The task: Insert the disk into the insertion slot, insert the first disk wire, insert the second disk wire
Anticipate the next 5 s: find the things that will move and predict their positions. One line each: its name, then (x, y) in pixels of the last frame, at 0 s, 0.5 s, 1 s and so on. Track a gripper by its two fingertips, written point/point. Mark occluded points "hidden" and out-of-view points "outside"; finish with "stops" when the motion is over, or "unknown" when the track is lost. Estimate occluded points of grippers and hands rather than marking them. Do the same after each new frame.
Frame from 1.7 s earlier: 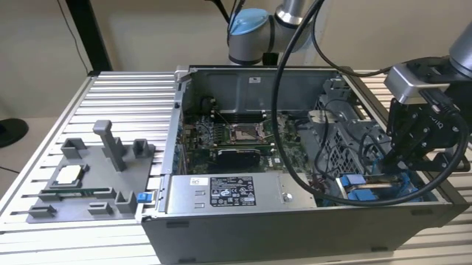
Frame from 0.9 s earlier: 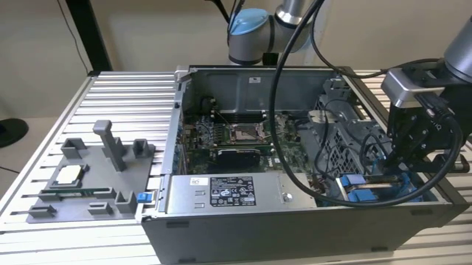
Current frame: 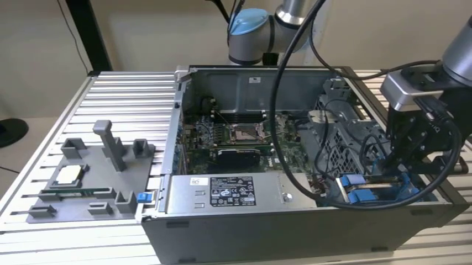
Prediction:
gripper: (391, 169)/(391, 169) (390, 169)/(390, 169) (390, 170)/(390, 170) (390, 171)/(390, 171) (389, 171)/(389, 171) (389, 171)/(389, 171) (389, 171)/(389, 171) (389, 170)/(389, 170) (388, 172)/(388, 172) (387, 173)/(387, 173) (383, 140)/(413, 185)

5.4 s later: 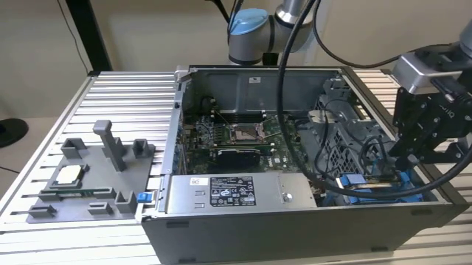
gripper: (388, 133)/(420, 178) (393, 131)/(426, 176) (400, 131)/(434, 175) (404, 131)/(438, 175) (408, 131)/(443, 175) (408, 131)/(442, 175) (407, 132)/(441, 177) (415, 154)/(417, 156) (415, 158)/(415, 158) (406, 133)/(438, 179) (408, 134)/(440, 181)

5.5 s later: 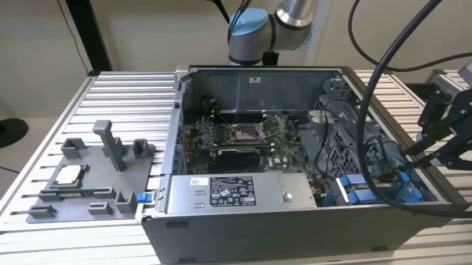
blue disk data cable: (389, 157) (389, 157) (389, 157) (389, 157) (390, 157) (390, 157) (390, 157) (389, 156) (386, 155) (382, 153) (378, 151)
gripper: (407, 132)/(437, 179) (407, 134)/(436, 182) (405, 133)/(433, 181) (411, 160)/(411, 160) (413, 163)/(413, 163) (413, 164)/(413, 164) (413, 164)/(413, 164) (412, 162)/(412, 162) (409, 161)/(409, 161) (404, 159)/(404, 159) (398, 156)/(398, 156)

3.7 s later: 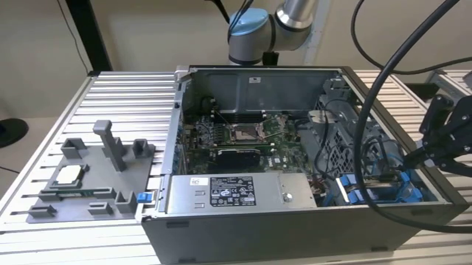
blue disk data cable: (389, 156) (385, 154) (381, 152) (377, 151) (375, 150) (372, 150) (370, 150) (368, 150) stops
gripper: (411, 162)/(411, 162) (407, 160)/(407, 160) (401, 158)/(401, 158) (397, 155)/(397, 155) (392, 153)/(392, 153) (385, 155)/(385, 155) (383, 160)/(383, 160) (381, 163)/(381, 163) (380, 165)/(380, 165) (382, 166)/(382, 166) (383, 167)/(383, 167)

